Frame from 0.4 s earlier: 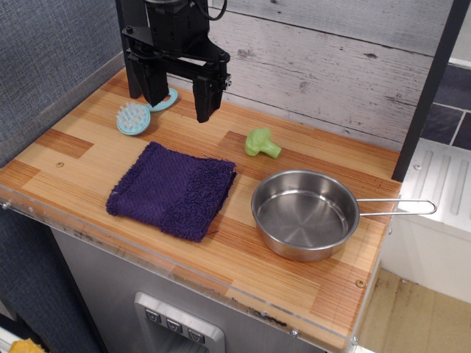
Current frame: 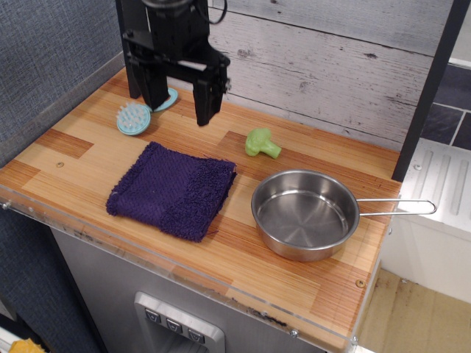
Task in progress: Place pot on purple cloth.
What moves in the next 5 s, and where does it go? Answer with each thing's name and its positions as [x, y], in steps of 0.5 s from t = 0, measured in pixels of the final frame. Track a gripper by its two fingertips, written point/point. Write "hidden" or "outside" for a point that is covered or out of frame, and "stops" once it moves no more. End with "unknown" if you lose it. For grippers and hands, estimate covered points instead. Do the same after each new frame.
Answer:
steel pot with wire handle: [308, 215] [308, 215] [308, 215] [308, 215] [302, 215] [294, 200] [230, 156] [193, 147] [173, 162] [166, 172] [165, 174]
black robot gripper: [157, 107]/[202, 124] [183, 139]/[226, 159] [209, 170]/[249, 193] [231, 196]/[265, 219] [246, 206]/[255, 213] [240, 185]/[249, 192] [180, 151]/[189, 156] [145, 148]/[153, 152] [125, 165]/[133, 169] [116, 170]/[128, 175] [108, 146]/[143, 156]

